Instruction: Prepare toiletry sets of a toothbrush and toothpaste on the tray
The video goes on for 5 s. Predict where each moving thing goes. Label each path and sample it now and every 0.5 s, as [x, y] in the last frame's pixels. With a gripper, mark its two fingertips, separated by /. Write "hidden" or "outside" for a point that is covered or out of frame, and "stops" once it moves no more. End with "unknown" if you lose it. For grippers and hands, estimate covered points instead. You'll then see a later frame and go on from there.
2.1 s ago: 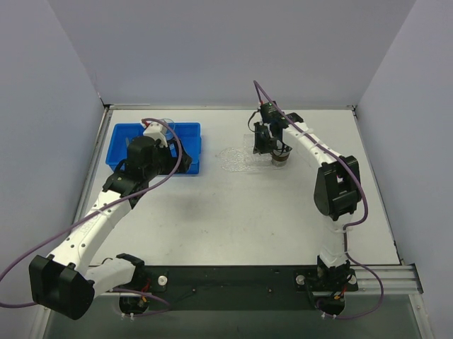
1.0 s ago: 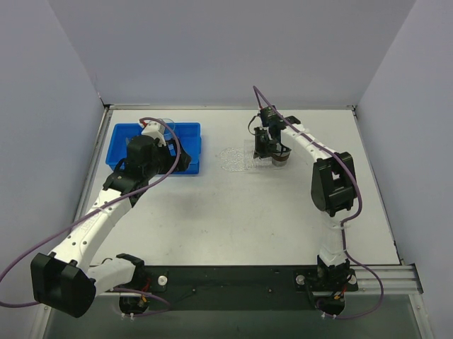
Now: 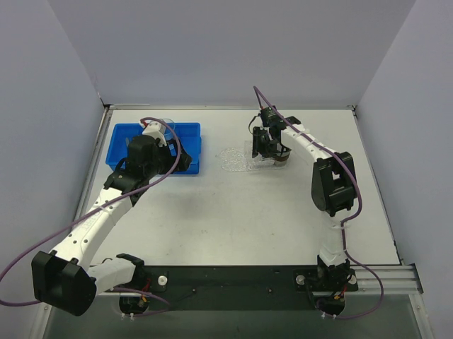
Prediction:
robot's left gripper: [172, 160]/[191, 158] [172, 160]/[191, 158] [172, 160]/[190, 158] [172, 160]/[190, 158] [171, 159]/[190, 158] [169, 159]/[188, 158] [155, 154]/[176, 150] [141, 139]/[161, 132] [146, 128]/[163, 124] [151, 132]/[162, 130] [157, 131]/[158, 131]
robot's right gripper: [253, 157]/[262, 157] [254, 156]/[262, 157] [253, 155]/[262, 156] [253, 155]/[262, 156] [251, 155]/[260, 156] [252, 151]/[261, 152] [262, 137]/[272, 138] [284, 129]/[297, 131] [296, 127]/[311, 132] [296, 127]/[309, 131] [291, 126]/[304, 130]

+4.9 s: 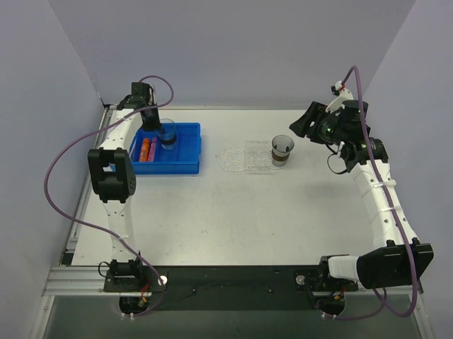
clear cup with brown band: [168, 134] [170, 135] [179, 137] [188, 139] [204, 147] [221, 156] [224, 158] [224, 158] [225, 160] [228, 158] [235, 153]
robot's left gripper: [156, 130]/[158, 130] [157, 131]/[158, 130] [152, 126]/[153, 126] [148, 130]/[149, 130] [196, 151]/[197, 151] [210, 159]/[210, 159] [211, 159]/[211, 159] [211, 159]/[212, 159] [215, 159]/[215, 158] [213, 157]/[226, 151] [183, 160]/[196, 152]
robot's right gripper: [292, 126]/[305, 130] [291, 126]/[304, 130] [290, 126]/[302, 129] [276, 126]/[289, 128] [252, 141]/[265, 141] [237, 149]/[250, 148] [230, 156]/[241, 154] [226, 156]/[234, 154] [232, 157]/[235, 156] [236, 156]/[239, 155] [243, 151]/[246, 150]

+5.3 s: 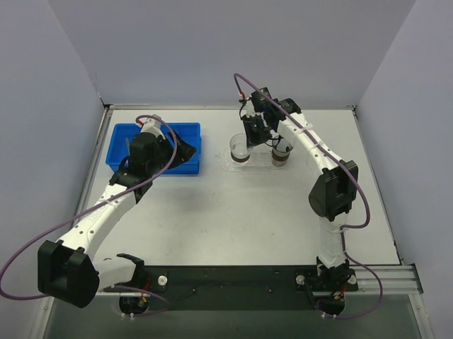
clear cup with brown band: [240, 149] [235, 145] [232, 146] [231, 149] stops
robot's left gripper: [182, 154]/[195, 149] [185, 152]/[197, 149] [183, 145]/[197, 144] [182, 145]/[195, 145] [181, 146]/[194, 145] [181, 145]/[194, 144] [180, 145]/[194, 144] [180, 145]/[194, 144] [179, 145]/[193, 144] [177, 145]/[191, 144] [155, 148]/[167, 146]
robot's right gripper: [248, 147]/[250, 146] [243, 140]/[245, 139] [239, 145]/[241, 145] [238, 146]/[240, 145] [237, 147]/[239, 146] [237, 149]/[239, 148] [236, 149]/[239, 148] [235, 148]/[240, 146] [233, 147]/[241, 144] [230, 143]/[244, 139] [237, 128]/[248, 126]

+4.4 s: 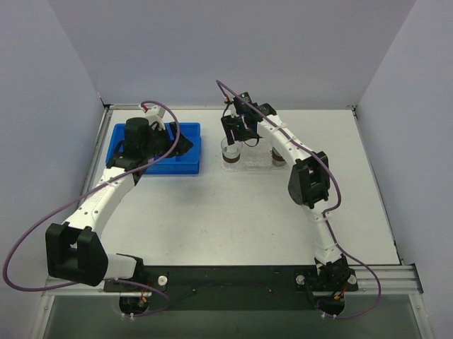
robot's left gripper: [178, 145]/[192, 144] [162, 147]/[175, 144] [135, 146]/[143, 145] [137, 142]/[142, 142] [142, 148]/[146, 148] [142, 146]/[146, 146] [140, 148]/[146, 149] [140, 150]/[147, 151] [143, 151]/[146, 152] [144, 150]/[146, 150] [141, 139]/[142, 139]
robot's right gripper: [229, 144]/[243, 140] [234, 130]/[246, 127] [250, 127]/[262, 125] [267, 119]/[279, 118] [272, 120]/[283, 119] stops

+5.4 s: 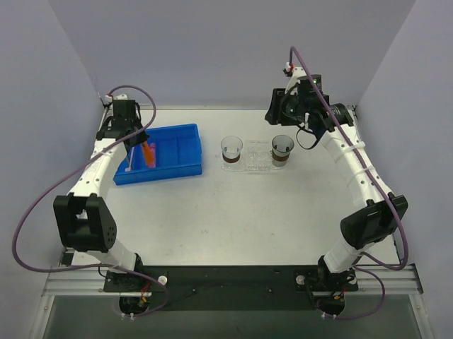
orange toothpaste tube: [146, 150] [167, 146] [200, 158] [204, 160] [208, 161] [211, 163] [221, 167] [230, 176] [232, 191] [235, 202] [233, 206]
robot's left gripper: [140, 138]/[141, 137] [161, 141]/[162, 140] [195, 154]/[196, 153] [199, 155]/[199, 153] [203, 159]/[204, 158] [204, 162]/[207, 158] [189, 168]/[198, 159] [203, 172]/[211, 175] [212, 175]/[219, 184] [229, 187]/[232, 196] [233, 202]/[232, 204]
robot's right gripper: [266, 118]/[276, 117] [222, 143]/[235, 138] [209, 170]/[220, 163] [212, 175]/[221, 168] [216, 174]/[222, 170] [220, 175]/[222, 173] [231, 175]/[233, 174] [239, 187]/[240, 186] [245, 204]/[247, 203] [245, 208]/[247, 208] [244, 211]/[246, 211]

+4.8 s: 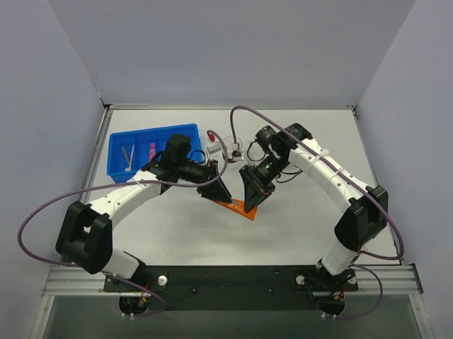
orange toothpaste tube: [234, 205] [231, 208] [231, 211] [233, 195] [236, 179] [235, 172] [233, 170] [235, 167] [247, 157] [263, 142] [266, 133]
robot's left gripper: [231, 197]/[231, 201] [234, 205]/[233, 207] [234, 206]/[234, 207] [235, 190]/[236, 191] [237, 172]/[238, 173] [235, 165]/[235, 166] [234, 166]/[235, 166] [234, 163]/[235, 164] [222, 144]/[228, 148] [191, 130]/[202, 132] [159, 131]/[172, 128]
robot's right gripper: [245, 211]/[247, 210] [244, 212]/[246, 212] [243, 206]/[247, 206] [244, 181]/[251, 183] [252, 162]/[257, 164] [252, 163]/[255, 165] [252, 162]/[254, 163] [252, 159]/[252, 159] [259, 152]/[260, 152] [275, 134]/[277, 134] [272, 126]/[274, 126]

